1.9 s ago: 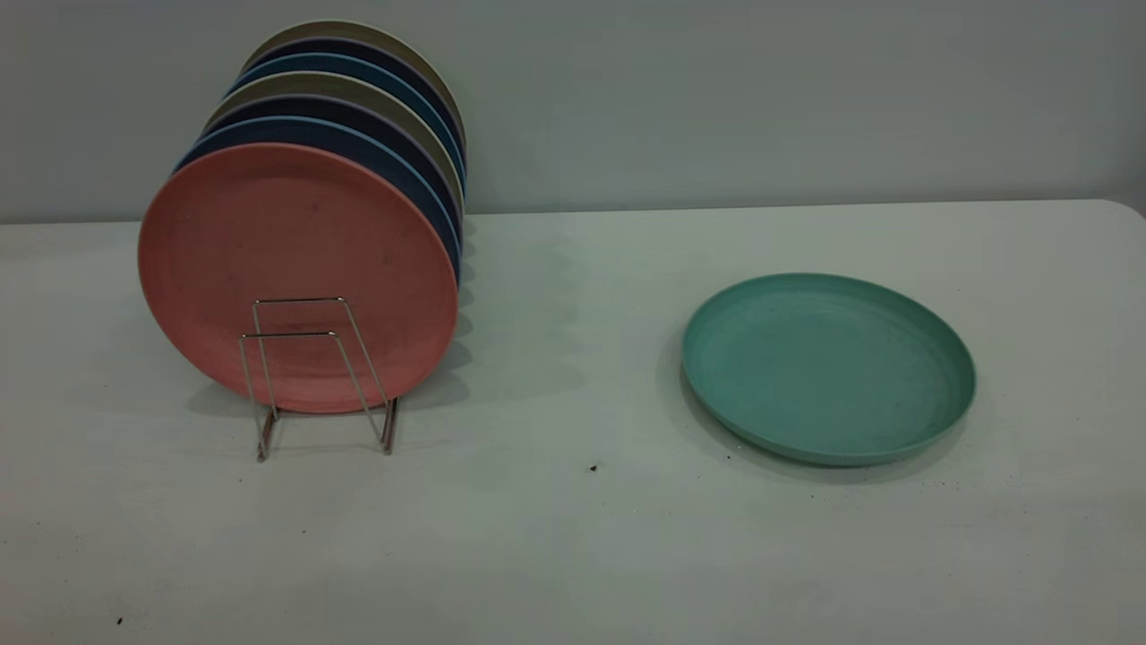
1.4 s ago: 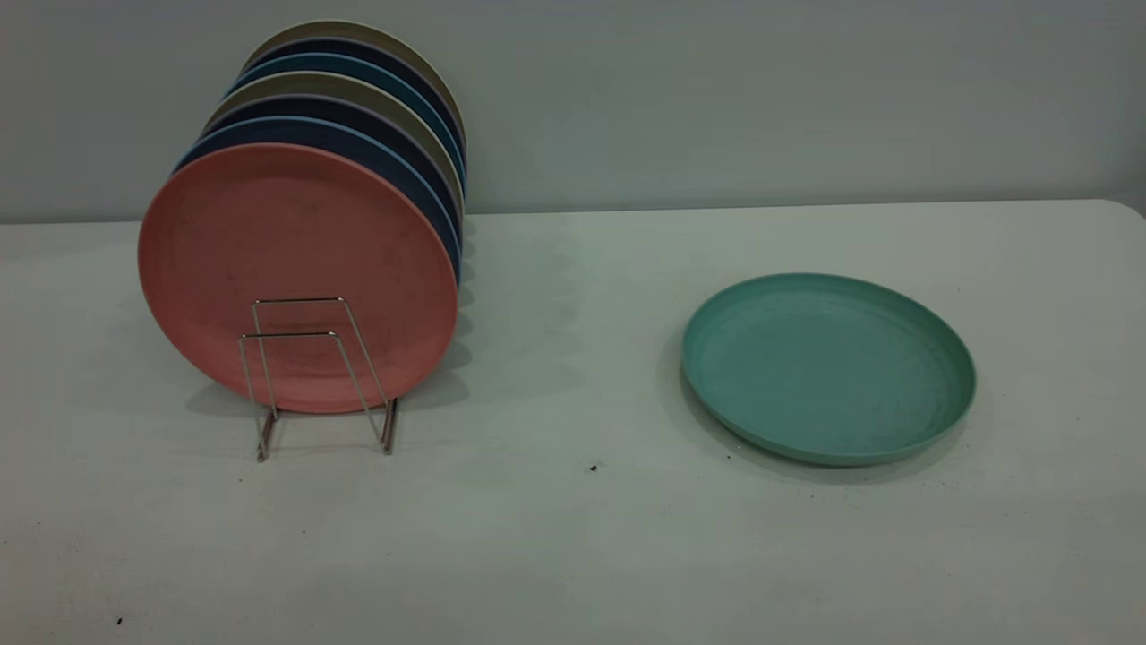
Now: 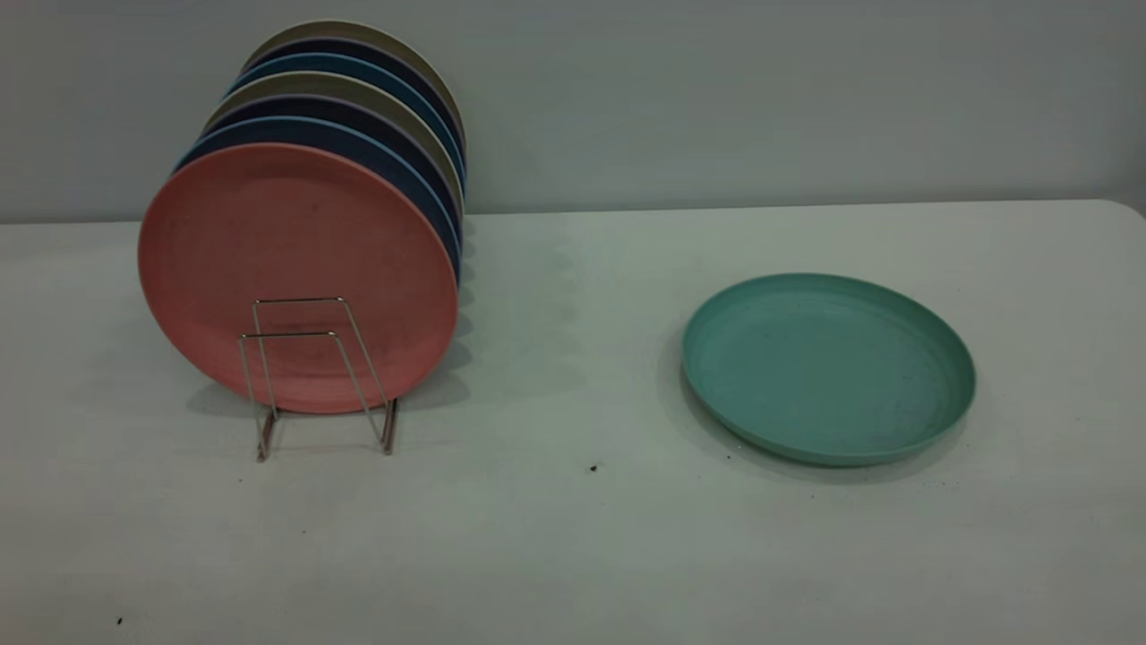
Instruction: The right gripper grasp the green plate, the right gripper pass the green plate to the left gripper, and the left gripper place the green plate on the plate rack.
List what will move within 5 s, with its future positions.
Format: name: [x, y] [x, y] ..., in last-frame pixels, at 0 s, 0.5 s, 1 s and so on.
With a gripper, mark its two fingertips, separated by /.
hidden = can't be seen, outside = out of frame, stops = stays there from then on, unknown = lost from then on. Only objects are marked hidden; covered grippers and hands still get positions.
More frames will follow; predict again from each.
green plate: [829, 367] [829, 367] [829, 367] [829, 367] [829, 367] [822, 367] [786, 361] [683, 343] [609, 337] [578, 335] [387, 238]
robot's left gripper: outside outside outside/[12, 94] [325, 188]/[389, 181] [441, 262]/[505, 261] [443, 263]/[507, 262] [443, 263]/[507, 262] [460, 275]/[525, 263] [501, 296]/[538, 281] [511, 286]/[524, 282] [354, 149]/[362, 155]
robot's right gripper: outside outside [1047, 251]/[1130, 269] [916, 318]/[981, 343] [964, 329]/[1016, 364] [924, 369]/[966, 404] [907, 389]/[909, 391] [805, 364]/[806, 365] [715, 337]/[715, 337] [714, 308]/[723, 315] outside

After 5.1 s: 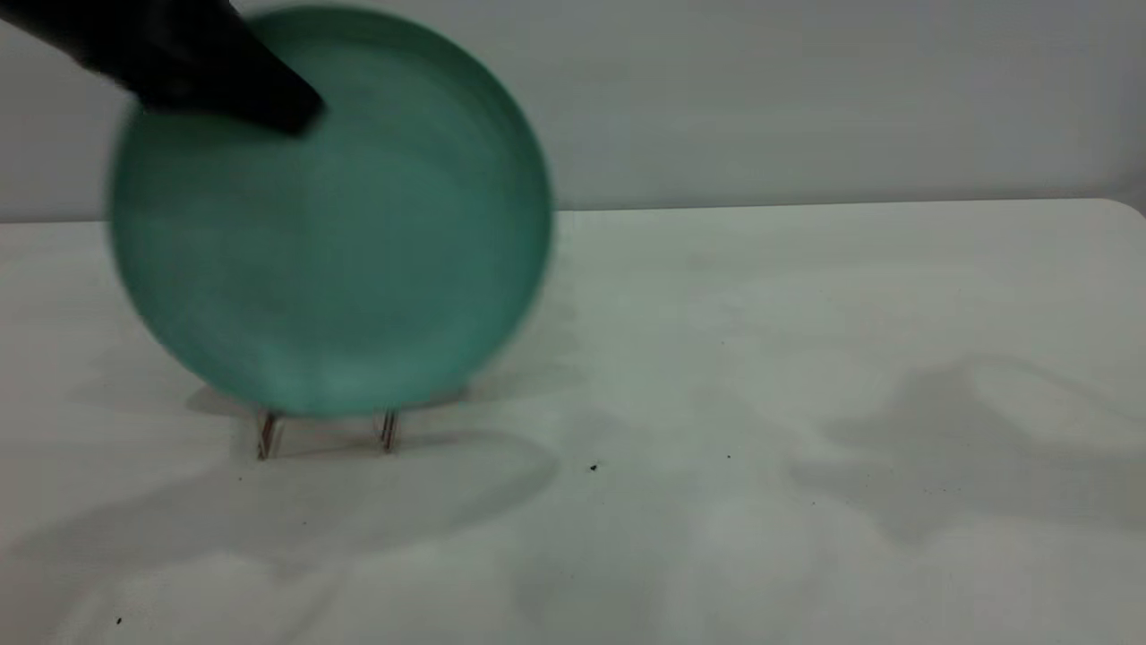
green plate: [331, 210] [191, 109] [184, 137] [200, 170] [226, 208] [259, 268] [285, 310] stops
robot's left gripper: [298, 95]/[303, 105] outside [190, 37]/[186, 54] [220, 50]/[217, 67] [249, 109]/[245, 125] [256, 118]/[248, 152] [246, 80]/[239, 127] outside outside outside outside

